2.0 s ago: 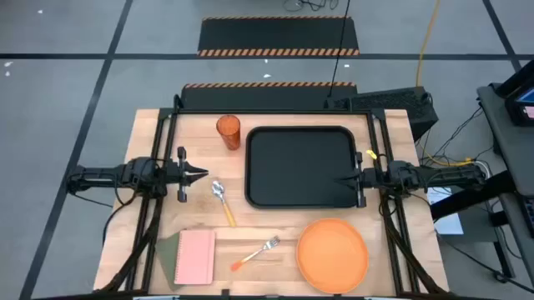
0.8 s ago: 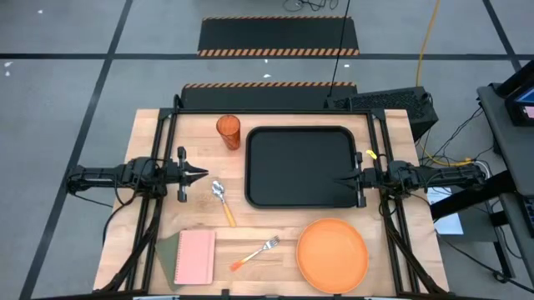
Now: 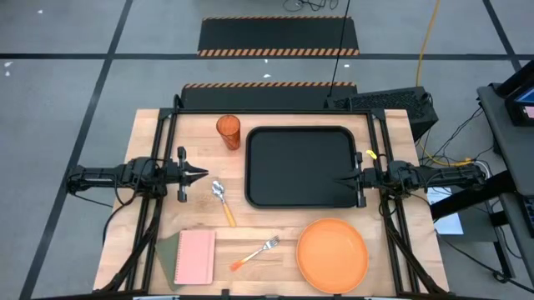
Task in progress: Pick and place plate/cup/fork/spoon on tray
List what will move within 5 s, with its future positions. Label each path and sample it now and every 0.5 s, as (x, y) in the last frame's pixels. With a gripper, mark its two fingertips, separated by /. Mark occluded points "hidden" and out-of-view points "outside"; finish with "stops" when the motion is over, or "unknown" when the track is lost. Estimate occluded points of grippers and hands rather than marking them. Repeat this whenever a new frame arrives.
robot's left gripper: (208, 172)/(208, 174) (208, 172)/(208, 174) (208, 172)/(208, 174) (208, 172)/(208, 174) (208, 172)/(208, 174) (208, 172)/(208, 174) (199, 161)/(199, 163) (200, 148)/(200, 150) (226, 152)/(225, 155) (235, 167)/(235, 169) (239, 162)/(239, 165)
robot's right gripper: (333, 181)/(333, 181) (333, 181)/(333, 181) (333, 181)/(333, 181) (333, 181)/(333, 181) (333, 181)/(333, 181) (333, 180)/(333, 180) (333, 180)/(333, 180) (333, 180)/(333, 180) (334, 169)/(334, 169) (337, 163)/(337, 163) (339, 144)/(339, 144)

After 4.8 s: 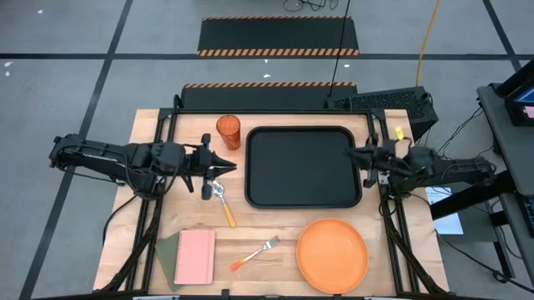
orange translucent cup: (229, 132) (229, 132) (229, 132) (229, 132) (230, 132) (230, 132) (230, 132) (230, 129) (229, 127) hidden (258, 118)
robot's left gripper: (237, 165)/(238, 167) (238, 156)/(238, 158) (238, 150)/(239, 152) (232, 135)/(236, 143) (232, 128)/(234, 141) (229, 124)/(230, 136) (229, 127)/(230, 138) (229, 132)/(229, 138) (227, 137)/(227, 138) (238, 135)/(238, 135) (251, 126)/(251, 127)
robot's right gripper: (344, 150)/(344, 150) (319, 150)/(319, 150) (311, 166)/(311, 166) stops

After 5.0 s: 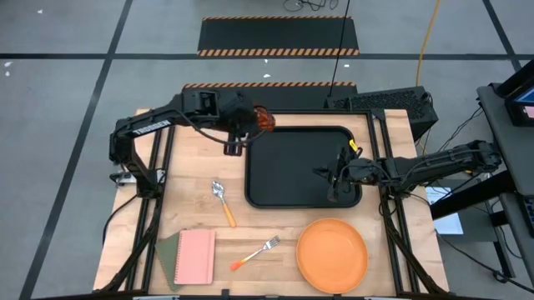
orange translucent cup: (258, 118) hidden hidden (261, 132) stops
robot's left gripper: (251, 126)/(251, 127) (256, 138)/(256, 138) (258, 139)/(258, 140) (259, 137)/(258, 139) (261, 135)/(261, 138) (261, 130)/(260, 137) (264, 158)/(262, 166) (265, 193)/(262, 202) (262, 210)/(260, 219) (262, 226)/(259, 235) (262, 226)/(260, 235)
robot's right gripper: (312, 170)/(312, 170) (312, 170)/(312, 170) (312, 170)/(312, 170) (313, 170)/(313, 170) (313, 170)/(313, 170) (313, 170)/(313, 170) (320, 184)/(320, 184) (340, 233)/(340, 233) (364, 280)/(364, 280) (362, 286)/(358, 276) (360, 282)/(356, 275)

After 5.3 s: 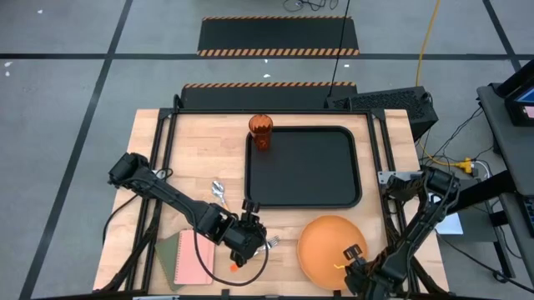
orange plate: (332, 253) (335, 247) (331, 248) (330, 238) (328, 227) (321, 189) (312, 164) stops
robot's left gripper: (264, 227)/(261, 236) (265, 227)/(263, 236) (266, 226)/(263, 235) (265, 226)/(263, 235) (262, 226)/(260, 235) (254, 221)/(253, 230) (250, 215)/(250, 223) (256, 215)/(256, 223) stops
robot's right gripper: (359, 280)/(355, 274) (356, 279)/(355, 278) (351, 281)/(351, 281) (348, 279)/(348, 279) (342, 260)/(342, 260) (325, 220)/(325, 220) (312, 197)/(312, 197) (313, 193)/(313, 193) (313, 196)/(313, 196) (315, 194)/(315, 194) (314, 193)/(315, 189)

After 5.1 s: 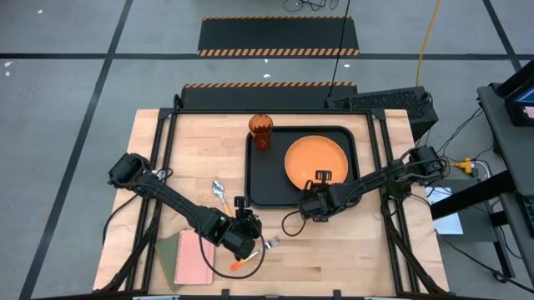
fork with orange handle: (255, 254) (255, 254) (255, 254) (255, 254) (255, 254) (255, 254) (255, 250) (257, 244) (257, 224) (262, 203) (271, 186)
robot's left gripper: (259, 216)/(259, 225) (258, 218)/(258, 226) (251, 242)/(250, 251) (257, 260)/(256, 269) (260, 248)/(261, 257) (260, 245)/(262, 253) (260, 245)/(261, 248) (262, 242)/(262, 243) (268, 221)/(268, 222) (276, 183)/(276, 183) (283, 173)/(283, 173)
robot's right gripper: (315, 192)/(315, 189) (313, 197)/(314, 190) (313, 207)/(314, 199) (315, 211)/(315, 203) (314, 211)/(314, 203) (314, 211)/(314, 203) (314, 211)/(314, 203) (315, 212)/(314, 203) (317, 210)/(317, 201) (324, 199)/(324, 191) (327, 178)/(329, 170)

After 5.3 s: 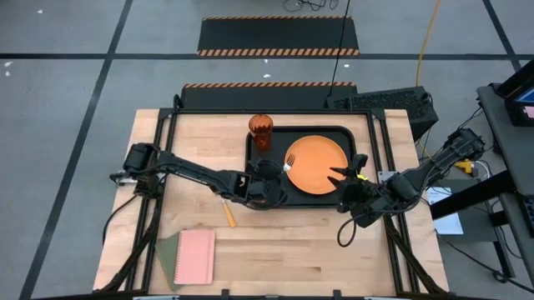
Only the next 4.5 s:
robot's left gripper: (283, 171)/(283, 172) (282, 164)/(282, 164) (280, 165)/(280, 165) (278, 163)/(278, 163) (279, 164)/(279, 164) (277, 163)/(279, 163) (276, 162)/(279, 162) (277, 163)/(279, 163) (275, 170)/(277, 172) (273, 181)/(278, 184)

